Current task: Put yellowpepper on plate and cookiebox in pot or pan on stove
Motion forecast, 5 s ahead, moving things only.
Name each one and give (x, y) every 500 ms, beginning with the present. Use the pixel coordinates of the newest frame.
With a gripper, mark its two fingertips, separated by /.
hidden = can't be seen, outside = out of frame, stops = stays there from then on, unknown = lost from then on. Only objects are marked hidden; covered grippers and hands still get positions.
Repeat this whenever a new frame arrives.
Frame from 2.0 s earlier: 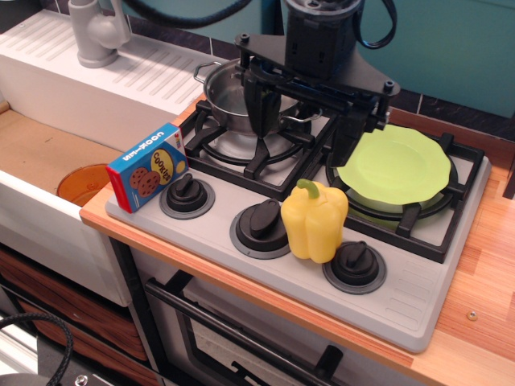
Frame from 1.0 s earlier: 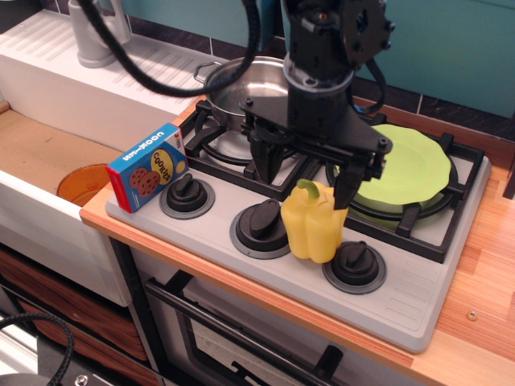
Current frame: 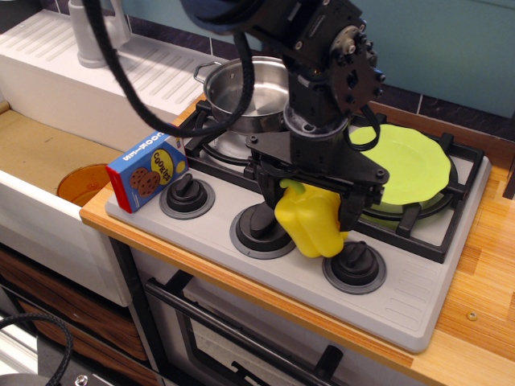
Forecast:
yellow bell pepper: (311, 219) (313, 200) (322, 170) (358, 127) (377, 103) (381, 118) (384, 133) (380, 132) (376, 131) stops
black robot gripper: (272, 207)/(344, 231) (274, 189)/(347, 213) (282, 157)/(356, 183) (320, 116)/(391, 139) (342, 92)/(409, 114) (345, 109)/(413, 131) (348, 125)/(418, 147) (347, 110)/(419, 132) (346, 94)/(421, 117) (326, 83)/(403, 106) (229, 89)/(303, 111)

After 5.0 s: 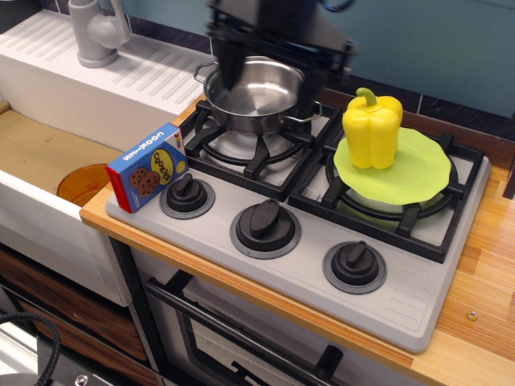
blue cookie box: (147, 167) (147, 167) (147, 167) (147, 167) (147, 167) (147, 167) (147, 167) (146, 168) (141, 167) (131, 125) (125, 23)
black robot gripper: (229, 89)/(303, 111) (166, 69)/(233, 97) (129, 65)/(193, 92) (112, 72)/(171, 98) (113, 73)/(172, 99) (132, 104)/(195, 135) (134, 124)/(192, 157) (119, 134)/(170, 158) (134, 159)/(165, 173) (126, 119)/(158, 133) (124, 22)/(154, 36)

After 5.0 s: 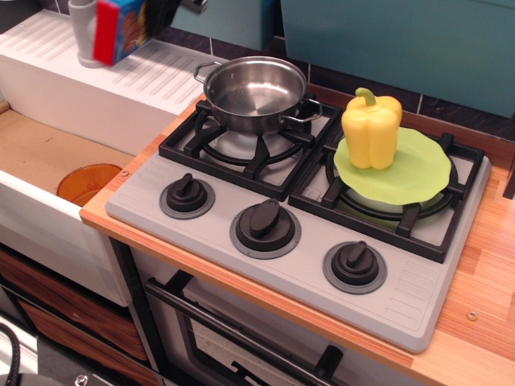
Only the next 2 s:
blue cookie box: (125, 23) (196, 29) (258, 56) (256, 80) (254, 85)
black robot gripper: (124, 22)/(154, 36) (191, 29)/(220, 43) (249, 56)/(280, 67) (240, 45)/(293, 64) (220, 41)/(276, 65)

